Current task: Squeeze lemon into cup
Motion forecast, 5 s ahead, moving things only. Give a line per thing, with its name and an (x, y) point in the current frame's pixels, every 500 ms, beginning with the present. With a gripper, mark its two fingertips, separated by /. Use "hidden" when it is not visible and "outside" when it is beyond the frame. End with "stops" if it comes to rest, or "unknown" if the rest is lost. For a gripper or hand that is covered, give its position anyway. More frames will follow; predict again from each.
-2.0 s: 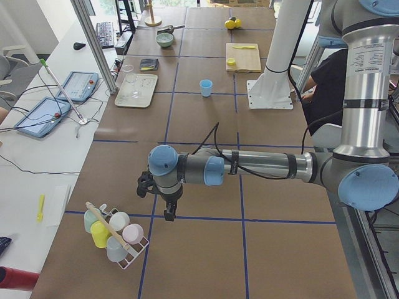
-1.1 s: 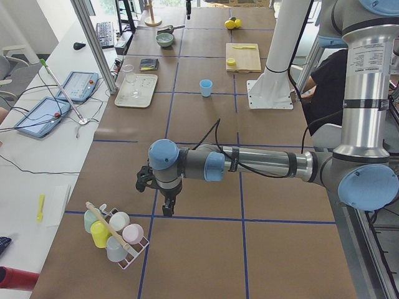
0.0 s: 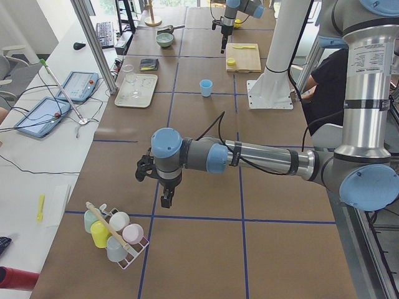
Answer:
robot's right gripper: (223, 55)/(224, 49) (230, 62)/(230, 55) (233, 65)/(232, 58) (233, 66)/(232, 59) stops

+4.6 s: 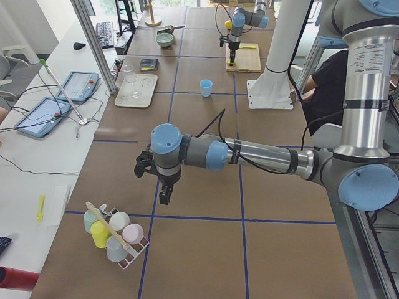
yellow lemon slice: (231, 60) (231, 60) (231, 60) (230, 59) (230, 58) (228, 56) (222, 53) (213, 57) (203, 67) (205, 74) (208, 79)
robot's right gripper: (231, 67)/(231, 61) (231, 66)/(230, 61) (231, 66)/(230, 61) (231, 65)/(230, 61) (230, 63)/(230, 59) (230, 57)/(230, 53) (225, 53)/(226, 49) (212, 60)/(214, 57) (202, 72)/(204, 68) (204, 80)/(206, 75) (209, 83)/(211, 79)

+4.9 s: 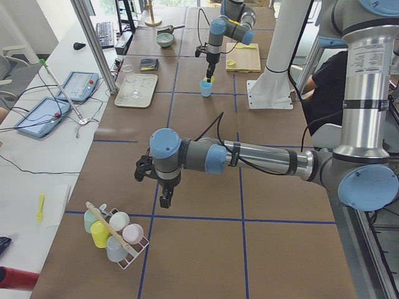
robot's left gripper: (168, 204)/(174, 183) (168, 204)/(174, 183) (168, 204)/(174, 183) (167, 204)/(174, 183) (163, 192)/(169, 171) (176, 166)/(181, 148) (189, 146)/(192, 130) (194, 144)/(195, 130) (194, 154)/(195, 140) (191, 160)/(193, 146) (191, 163)/(193, 149)
robot's right gripper: (209, 83)/(211, 78) (208, 84)/(210, 79) (207, 84)/(209, 79) (206, 84)/(209, 76) (197, 71)/(199, 63) (187, 50)/(188, 42) (185, 29)/(184, 23) (189, 19)/(188, 14) stops

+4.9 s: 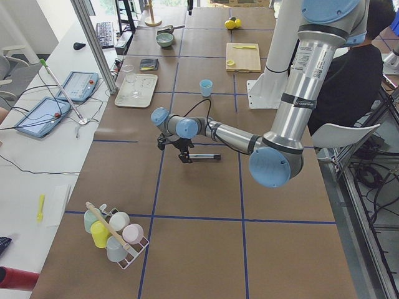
steel muddler with black tip: (200, 156) (200, 156) (200, 156) (197, 148) (194, 137) (184, 116) (174, 92) (182, 70) (189, 54) (200, 65) (203, 69)
robot's left gripper: (191, 163)/(193, 149) (192, 164)/(194, 150) (193, 164)/(195, 152) (194, 158)/(195, 154) (187, 139)/(189, 135) (168, 108)/(170, 105) (169, 87)/(171, 84) (176, 56)/(177, 52) (185, 53)/(186, 48) (197, 65)/(197, 60) (200, 69)/(201, 65)
robot's right gripper: (190, 16)/(189, 12) (190, 16)/(189, 12) (190, 16)/(189, 12) (190, 16)/(189, 12) (190, 16)/(189, 12) (191, 16)/(190, 12) (193, 14)/(192, 10) (194, 13)/(194, 9) (196, 13)/(196, 9) stops

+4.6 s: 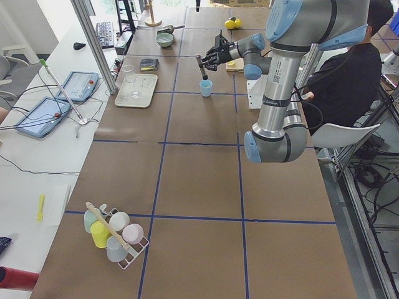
steel muddler with black tip: (202, 67) (203, 70) (203, 72) (204, 74) (204, 75) (204, 76) (196, 78) (189, 79) (183, 85) (188, 109) (193, 134)
robot's left gripper: (199, 67)/(199, 62) (200, 70)/(201, 66) (201, 72)/(201, 68) (200, 76)/(201, 72) (201, 79)/(201, 75) (201, 75)/(201, 72) (194, 63)/(194, 59) (181, 65)/(182, 61) (177, 83)/(178, 79) (178, 105)/(179, 101) (186, 134)/(187, 130)
robot's right gripper: (198, 13)/(198, 9) (198, 13)/(198, 9) (198, 12)/(198, 9) (198, 12)/(198, 8) (199, 12)/(198, 8) (199, 12)/(198, 8) (199, 12)/(199, 8) (202, 10)/(202, 6) (204, 8)/(203, 3) (204, 7)/(203, 2) (201, 4)/outside

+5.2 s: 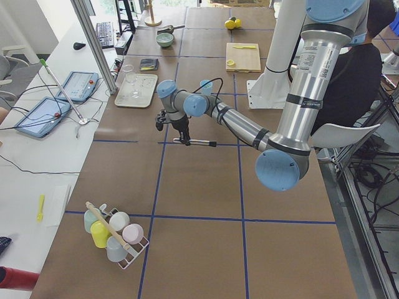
steel muddler with black tip: (195, 142) (194, 155) (193, 164) (192, 165) (192, 166) (192, 166) hidden hidden hidden hidden hidden
robot's left gripper: (188, 144)/(188, 140) (188, 162)/(188, 158) (186, 167)/(186, 163) (184, 167)/(185, 153) (168, 160)/(171, 145) (153, 182)/(160, 164) (162, 213)/(170, 192) (169, 225)/(176, 202) stops

